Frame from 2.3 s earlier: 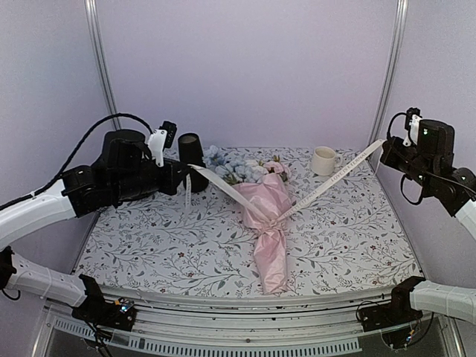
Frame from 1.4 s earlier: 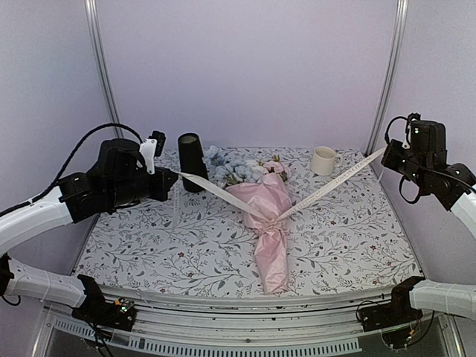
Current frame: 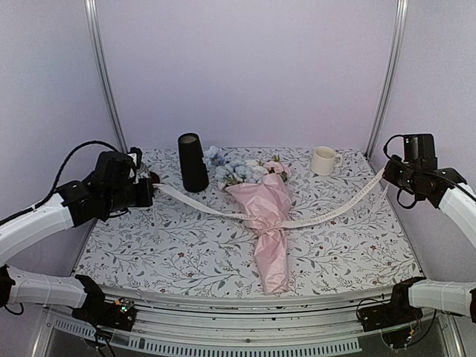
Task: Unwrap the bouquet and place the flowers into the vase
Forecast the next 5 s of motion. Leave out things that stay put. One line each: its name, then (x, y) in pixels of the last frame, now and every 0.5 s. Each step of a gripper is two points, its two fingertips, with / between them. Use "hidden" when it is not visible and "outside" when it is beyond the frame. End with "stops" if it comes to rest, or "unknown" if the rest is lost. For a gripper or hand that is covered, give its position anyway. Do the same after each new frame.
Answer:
robot's left gripper: (152, 189)/(152, 189) (120, 194)/(131, 189) (88, 191)/(104, 180) (153, 183)/(166, 185) (190, 192)/(198, 198) (216, 222)/(224, 228) (228, 228)/(234, 234) (234, 231)/(240, 236) (236, 235)/(242, 239) stops
robot's right gripper: (392, 170)/(393, 171) (390, 167)/(409, 183) (399, 157)/(418, 174) (362, 155)/(383, 163) (332, 175)/(341, 174) (299, 199)/(313, 193) (291, 202)/(298, 195) (279, 224)/(284, 218) (268, 221)/(273, 215) (269, 230)/(271, 228) (267, 217)/(269, 215)

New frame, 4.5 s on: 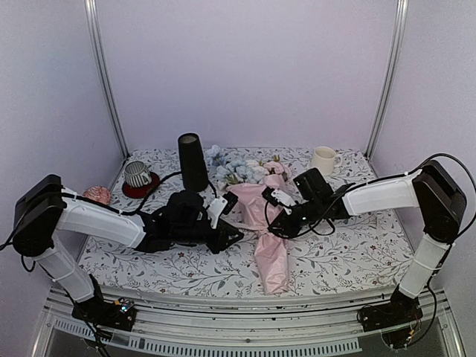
robot's left gripper: (238, 232)/(243, 236) (238, 232)/(243, 237) (240, 232)/(246, 237) (240, 234)/(245, 238) (242, 234)/(247, 239) (252, 233)/(259, 240) (256, 234)/(261, 238) (261, 232)/(267, 237) (262, 232)/(262, 232) (256, 231)/(256, 231) (254, 233)/(254, 233)
robot's right gripper: (269, 230)/(271, 228) (267, 216)/(268, 214) (268, 221)/(272, 216) (270, 228)/(271, 227) (273, 219)/(273, 218) (268, 224)/(269, 223) (268, 226)/(268, 225) (267, 225)/(268, 225) (269, 225)/(270, 224) (285, 222)/(286, 221) (293, 223)/(294, 222)

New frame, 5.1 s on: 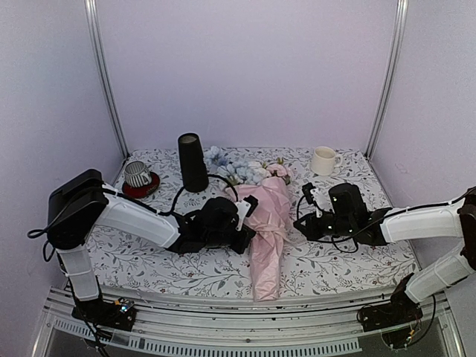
cream printed ribbon: (272, 229) (272, 228) (272, 228) (273, 227) (275, 228) (278, 230) (278, 230) (278, 231) (279, 229) (281, 227) (284, 228)
robot's left gripper: (254, 233)/(254, 233) (248, 228)/(251, 231) (250, 222)/(257, 226) (254, 227)/(255, 227) (246, 231)/(246, 231) (239, 235)/(243, 237) (245, 223)/(253, 229) (247, 225)/(253, 229) (248, 225)/(248, 225) (240, 227)/(240, 227) (235, 230)/(235, 230)
robot's right gripper: (294, 224)/(295, 224) (291, 229)/(296, 226) (276, 228)/(280, 224) (275, 227)/(275, 226) (295, 223)/(296, 223) (305, 228)/(309, 226) (282, 220)/(288, 214) (268, 231)/(275, 223) (273, 225)/(274, 224) (304, 201)/(305, 200) (323, 212)/(324, 212)

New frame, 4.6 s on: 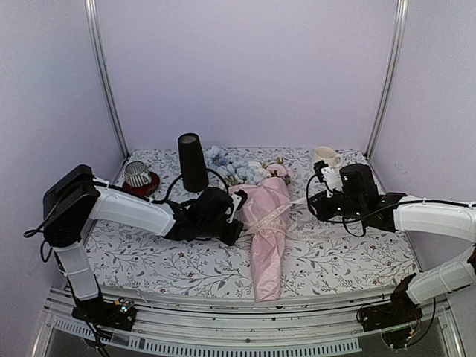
cream printed ribbon: (282, 227) (284, 228) (286, 230) (286, 231) (286, 231) (286, 231) (287, 230) (288, 229) (291, 227) (297, 229) (303, 233)
robot's left gripper: (239, 228)/(239, 228) (234, 231)/(234, 231) (230, 232)/(230, 232) (232, 232)/(232, 232) (232, 232)/(232, 232) (233, 232)/(233, 232) stops
robot's right gripper: (310, 200)/(310, 200) (326, 213)/(328, 213) (304, 218)/(313, 215) (265, 231)/(273, 223) (261, 231)/(269, 221) (258, 231)/(265, 223) (263, 224)/(265, 221) (275, 210)/(276, 209) (310, 183)/(311, 183) (338, 169)/(339, 169) (383, 156)/(398, 171)

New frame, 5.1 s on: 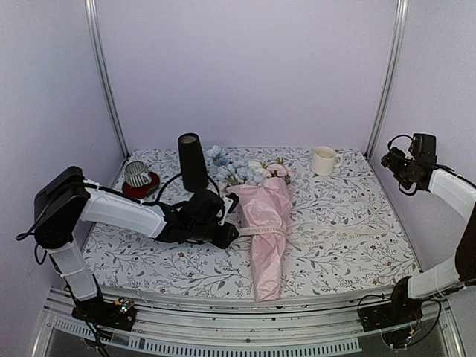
robot's left gripper: (228, 230)/(237, 234) (249, 220)/(260, 229) (257, 216)/(268, 227) (247, 218)/(258, 229) (242, 217)/(254, 226) stops
robot's right gripper: (383, 158)/(398, 174) (341, 206)/(359, 214) (312, 231)/(329, 230) (294, 252)/(311, 244) (288, 250)/(303, 240) (298, 232)/(298, 231) (290, 235)/(302, 227) (289, 242)/(301, 235) (286, 235)/(295, 231) (282, 228)/(289, 224) (277, 224)/(284, 221)

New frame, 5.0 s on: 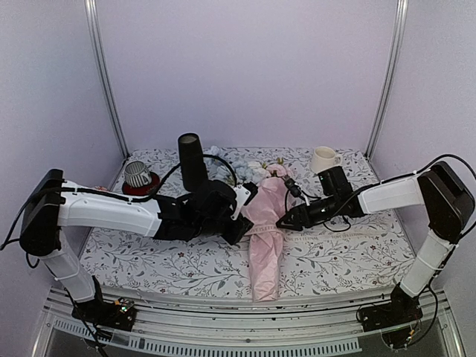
robot's left gripper: (241, 217)/(252, 225) (241, 218)/(252, 226) (241, 218)/(251, 226) (240, 218)/(251, 226) (240, 218)/(250, 226) (240, 218)/(250, 226) (238, 217)/(249, 225) (237, 217)/(248, 225) (237, 216)/(249, 226) (242, 207)/(258, 220) (240, 207)/(255, 218)
robot's right gripper: (277, 225)/(284, 221) (280, 237)/(284, 234) (284, 230)/(289, 226) (285, 244)/(293, 238) (286, 239)/(297, 231) (285, 253)/(300, 246) (271, 251)/(287, 243) (278, 248)/(294, 239) (286, 233)/(287, 232) (269, 209)/(276, 206) (278, 250)/(295, 240)

